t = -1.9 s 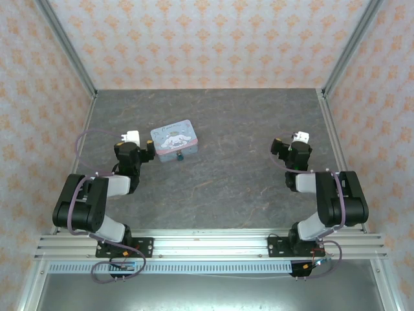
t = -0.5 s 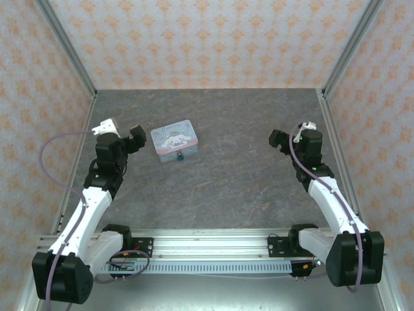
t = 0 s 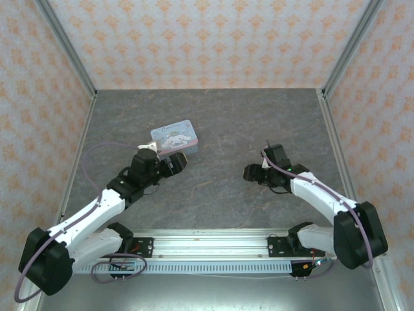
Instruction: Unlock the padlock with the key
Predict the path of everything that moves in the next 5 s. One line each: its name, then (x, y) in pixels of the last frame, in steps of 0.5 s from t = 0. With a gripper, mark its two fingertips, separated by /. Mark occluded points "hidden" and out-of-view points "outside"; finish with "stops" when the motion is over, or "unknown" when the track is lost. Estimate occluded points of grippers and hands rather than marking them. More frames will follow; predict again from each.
robot's left gripper: (167, 164)/(183, 157) (177, 162)/(193, 156) (175, 162)/(192, 156) (173, 162)/(190, 155) (176, 161)/(192, 153) (195, 146)/(203, 137) (210, 138)/(215, 134) (217, 142)/(222, 140) (220, 143)/(223, 142) (221, 144)/(221, 144) (218, 141)/(218, 141)
robot's right gripper: (247, 174)/(260, 177) (246, 189)/(254, 190) (243, 188)/(249, 188) (245, 187)/(246, 187) (241, 183)/(241, 183) (226, 160)/(226, 160) (221, 157)/(221, 157) (221, 153)/(221, 153) (222, 153)/(222, 153) (222, 152)/(224, 152) (221, 148)/(223, 147)

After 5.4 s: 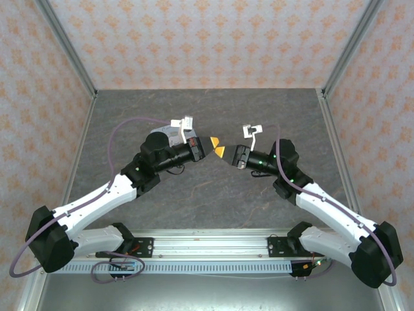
light blue cartoon tin box: (175, 141) (175, 141) (175, 141) (175, 141) (175, 141) (175, 141) (178, 142) (184, 144) (192, 147) (200, 150) (201, 150)
small teal padlock: hidden hidden hidden hidden (180, 157) (180, 157) (180, 158) (183, 161) (189, 164) (195, 167) (196, 167)
small silver key: (215, 149) (215, 149) (216, 149) (219, 152) hidden hidden hidden hidden hidden (226, 160) (221, 156)
robot's left gripper: (218, 140)/(218, 140) (217, 139)/(217, 139) (216, 139)/(218, 139) (185, 130)/(199, 126) (179, 129)/(196, 126) (187, 131)/(202, 129) (194, 139)/(207, 139) (204, 149)/(217, 150) (216, 158)/(229, 160) (185, 153)/(199, 152) (178, 165)/(191, 165)
robot's right gripper: (216, 150)/(218, 150) (216, 151)/(216, 151) (216, 150)/(216, 150) (229, 157)/(229, 157) (243, 168)/(243, 168) (247, 169)/(247, 169) (257, 170)/(257, 170) (261, 168)/(261, 168) (258, 164)/(258, 164) (234, 160)/(234, 160) (217, 152)/(217, 152)

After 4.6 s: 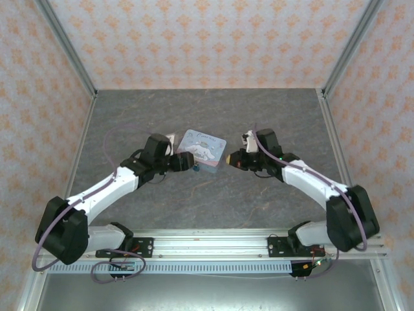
small silver key: (226, 160) (220, 155) (213, 151) (212, 149) (211, 149) (211, 148) (215, 146) (217, 165) (215, 175) (211, 172) (209, 169)
robot's left gripper: (179, 161)/(193, 159) (180, 164)/(192, 165) (185, 166)/(196, 167) (189, 169)/(200, 171) (191, 166)/(201, 168) (194, 166)/(201, 167) (196, 167)/(200, 167) (200, 164)/(204, 163) (202, 165)/(206, 164) stops
robot's right gripper: (229, 160)/(229, 160) (216, 151)/(216, 151) (215, 152)/(215, 152) (215, 152)/(215, 152) (215, 151)/(215, 151) (214, 151)/(214, 151) (216, 148)/(216, 148) (225, 168)/(225, 168) (219, 180)/(219, 180) (214, 175)/(214, 175) (211, 172)/(211, 172)

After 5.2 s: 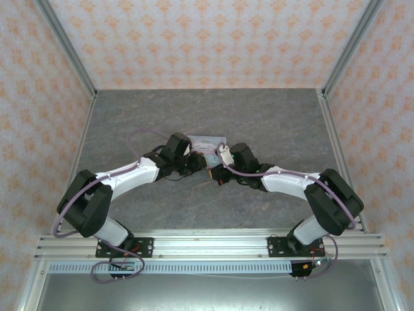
robot's left gripper: (203, 166)/(206, 165) (204, 165)/(207, 164) (205, 163)/(208, 162) (205, 163)/(208, 161) (205, 162)/(208, 161) (205, 162)/(208, 160) (209, 162)/(212, 160) (211, 170)/(218, 165) (200, 171)/(208, 163) (201, 172)/(204, 165) (206, 172)/(208, 167)
robot's right gripper: (211, 172)/(211, 172) (210, 171)/(210, 171) (212, 168)/(212, 168) (212, 167)/(212, 167) (212, 166)/(212, 166) (210, 163)/(210, 163) (214, 164)/(214, 164) (215, 172)/(215, 172) (213, 173)/(213, 173) stops

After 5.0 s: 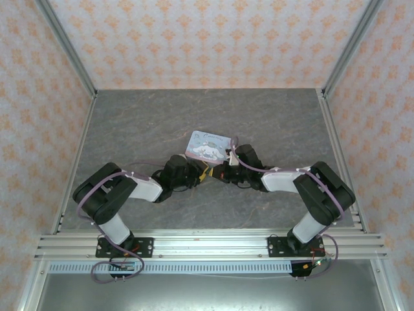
robot's left gripper: (206, 172)/(208, 167) (207, 169)/(207, 167) (205, 169)/(206, 168) (205, 168)/(205, 167) (205, 168)/(206, 167) (205, 169)/(205, 168) (205, 168)/(205, 168) (204, 168)/(204, 167) (196, 168)/(199, 161) (174, 156)/(181, 143) (180, 152)/(191, 143)
robot's right gripper: (211, 174)/(211, 174) (212, 173)/(218, 174) (216, 174)/(223, 166) (217, 182)/(220, 171) (214, 177)/(216, 170) (211, 173)/(211, 171) (211, 171)/(211, 171) (210, 170)/(210, 170) (211, 169)/(211, 169) (215, 171)/(215, 171) (218, 173)/(218, 173)

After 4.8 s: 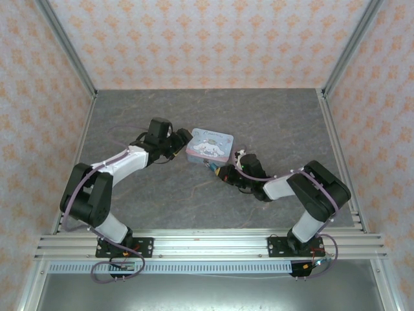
small silver key: (216, 170) (217, 170) hidden hidden hidden hidden (208, 175) (205, 172) (205, 172) (210, 173) (213, 173)
robot's left gripper: (180, 149)/(190, 138) (182, 155)/(192, 147) (187, 159)/(196, 151) stops
robot's right gripper: (218, 172)/(218, 172) (219, 172)/(224, 174) (212, 169)/(221, 169) (208, 171)/(217, 170) (209, 169)/(216, 168) (208, 170)/(215, 169) (212, 168)/(215, 168) (212, 167)/(214, 167) (211, 164)/(214, 164) (213, 162)/(213, 162) (220, 162)/(220, 162)

